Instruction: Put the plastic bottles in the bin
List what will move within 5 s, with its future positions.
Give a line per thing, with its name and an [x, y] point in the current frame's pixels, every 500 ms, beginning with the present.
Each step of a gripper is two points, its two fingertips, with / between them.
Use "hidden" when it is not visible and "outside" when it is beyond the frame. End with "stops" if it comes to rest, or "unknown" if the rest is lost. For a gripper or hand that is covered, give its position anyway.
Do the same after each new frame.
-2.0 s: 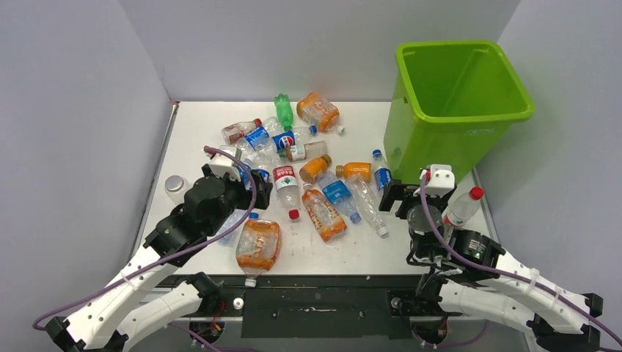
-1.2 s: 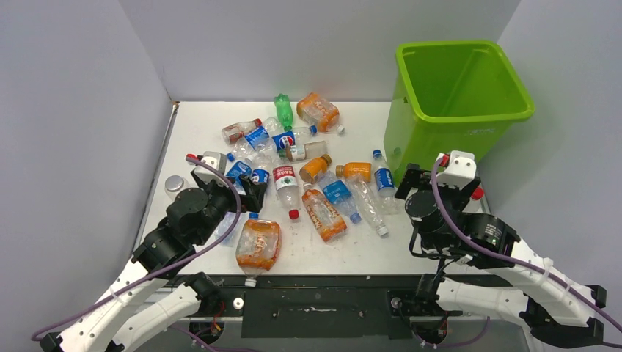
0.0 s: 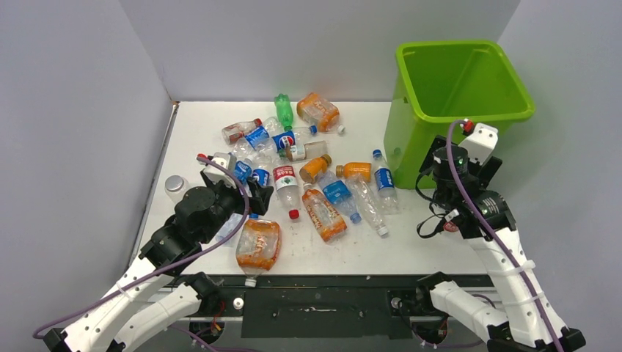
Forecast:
red-capped bottle with red, white and blue label: [461, 211] hidden hidden [461, 211] [461, 211] [461, 211] [452, 203] [418, 192] [358, 192] [325, 193] [304, 200]
robot's left gripper: [242, 181]/[272, 187] [245, 182]/[275, 188] [244, 181]/[274, 188] [244, 181]/[274, 188] [243, 181]/[272, 188] [242, 181]/[271, 188] [240, 179]/[269, 186] [251, 181]/[277, 193] [295, 193]/[306, 220] [298, 184]/[310, 212] [300, 196]/[308, 227]
robot's right gripper: [438, 159]/[472, 173] [454, 171]/[486, 192] [462, 176]/[490, 201] [465, 178]/[489, 202] [461, 182]/[487, 206] [465, 185]/[482, 200] [464, 187]/[476, 197] [411, 179]/[424, 181] [365, 177]/[370, 173] [315, 185]/[322, 178] [296, 186]/[305, 178]

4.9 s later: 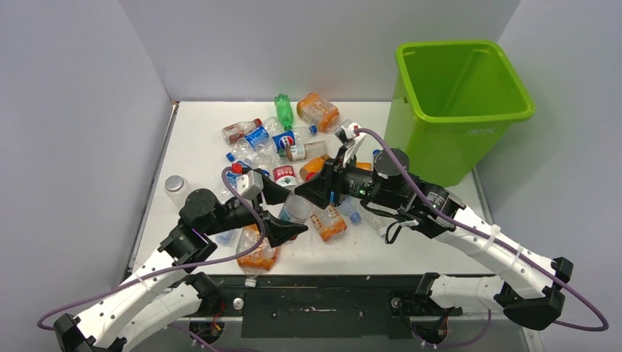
red-capped bottle with red, white and blue label: [304, 200] [300, 200] [296, 199] [296, 198] [295, 199] [328, 145] [391, 93] [441, 62] [448, 67] hidden hidden
robot's left gripper: [299, 196]/[308, 226] [307, 209]/[309, 218] [304, 205]/[307, 215] [305, 206]/[307, 215] [304, 205]/[307, 216] [288, 188]/[301, 217] [271, 174]/[291, 199] [269, 173]/[290, 196] [265, 172]/[287, 194] [268, 173]/[291, 191] [256, 172]/[284, 179]
robot's right gripper: [297, 189]/[305, 181] [288, 186]/[308, 168] [296, 187]/[316, 167] [292, 172]/[305, 162] [290, 173]/[300, 166] [327, 116]/[341, 110] [453, 23]/[472, 31] [492, 14]/[505, 25] [471, 23]/[498, 48] [354, 63]/[390, 70] [333, 182]/[361, 178]

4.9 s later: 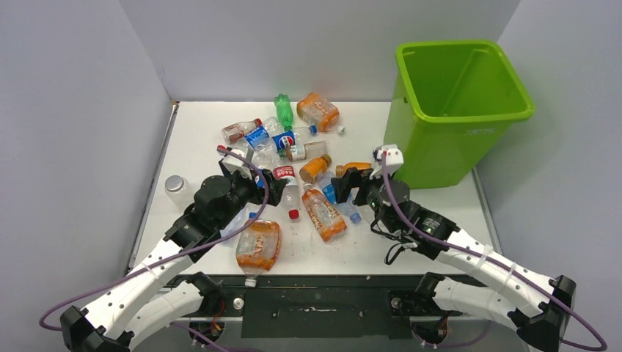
clear bottle with silver lid: [180, 193] hidden [180, 193] [180, 193] hidden hidden [216, 169] [298, 168] [302, 178] [306, 189] [309, 197]
robot's left gripper: [257, 172]/[285, 179] [201, 168]/[234, 160] [167, 185]/[196, 169] [165, 194]/[191, 177] [166, 201]/[190, 184] [173, 198]/[188, 187] [210, 164]/[226, 157] [293, 171]/[297, 184] [300, 188]/[299, 203] stops
robot's right gripper: [333, 178]/[361, 174] [340, 202]/[365, 198] [338, 212]/[362, 208] [336, 210]/[360, 205] [335, 210]/[359, 205] [337, 210]/[360, 205] [333, 207]/[357, 199] [329, 213]/[349, 193] [317, 217]/[333, 194] [303, 219]/[319, 196] [302, 220]/[313, 201]

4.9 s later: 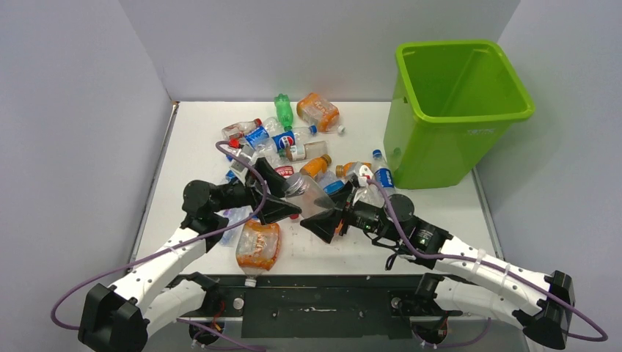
clear bottle with silver lid: [309, 196] [308, 201] [309, 199] [310, 203] [311, 209] [311, 209] [312, 207] [341, 172] [396, 107] [440, 77] [466, 80]
robot's left gripper: [303, 190]/[301, 208] [321, 198]/[313, 220] [322, 198]/[320, 215] [315, 181]/[322, 204] [316, 201]/[322, 222] [319, 203]/[324, 223] [319, 205]/[324, 224] [304, 193]/[314, 224] [286, 177]/[304, 202] [281, 174]/[302, 196] [274, 172]/[298, 189]
robot's right gripper: [302, 220]/[314, 201] [298, 228]/[308, 208] [302, 232]/[317, 208] [337, 209]/[355, 182] [306, 199]/[333, 178] [299, 198]/[324, 181] [303, 196]/[319, 185] [316, 181]/[334, 170] [427, 67]/[456, 74] [471, 23]/[494, 39] [488, 51]/[502, 68]

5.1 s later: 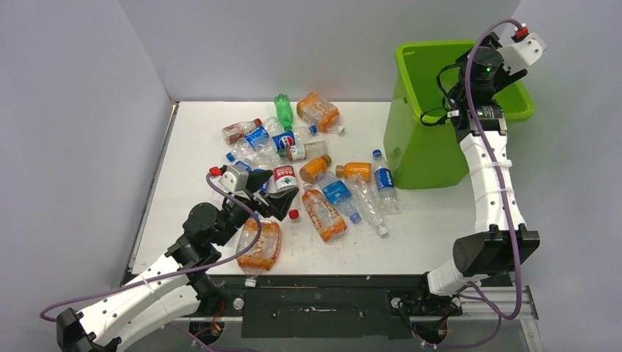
red-capped clear bottle with red label: [287, 187] [287, 187] [287, 187] [287, 187] [287, 187] [287, 187] [287, 186] [287, 184] [289, 177] [292, 174] [299, 177]
robot's left gripper: [272, 171]/[297, 187] [265, 170]/[292, 183] [255, 168]/[287, 176] [266, 178]/[296, 188] [277, 192]/[306, 196] [272, 184]/[299, 180] [271, 182]/[297, 177] [276, 184]/[294, 180] [276, 173]/[292, 169] [289, 172]/[298, 167] [296, 170]/[299, 167]
robot's right gripper: [481, 52]/[497, 71] [423, 23]/[453, 48] [341, 154]/[370, 152] [343, 218]/[369, 211] [349, 220]/[374, 218] [350, 221]/[374, 219] [350, 222]/[374, 220] [350, 221]/[375, 220] [348, 217]/[372, 214] [337, 209]/[357, 203] [317, 217]/[333, 207]

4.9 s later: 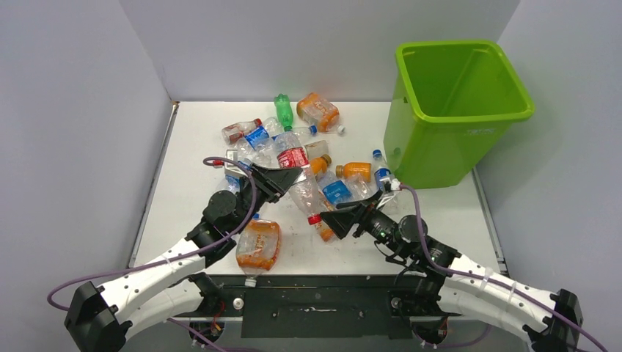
red-capped clear bottle with red label: [299, 177] [296, 177] [294, 177] [296, 177] [314, 172] [315, 205] [312, 212] [320, 219] [327, 213] [339, 192] [354, 167]
robot's left gripper: [296, 171]/[300, 167] [291, 166]/[293, 163] [291, 170]/[293, 167] [285, 173]/[293, 168] [263, 156]/[291, 184] [304, 188]/[304, 222] [311, 191]/[310, 209] [315, 203]/[317, 217] [333, 217]/[339, 229] [335, 220]/[342, 231] [331, 212]/[347, 239]
robot's right gripper: [321, 213]/[337, 205] [307, 226]/[324, 211] [303, 218]/[320, 207] [305, 213]/[312, 209] [332, 210]/[342, 204] [339, 235]/[349, 227] [336, 239]/[345, 230] [330, 226]/[356, 202] [344, 198]/[366, 177] [320, 189]/[344, 171] [328, 181]/[338, 175]

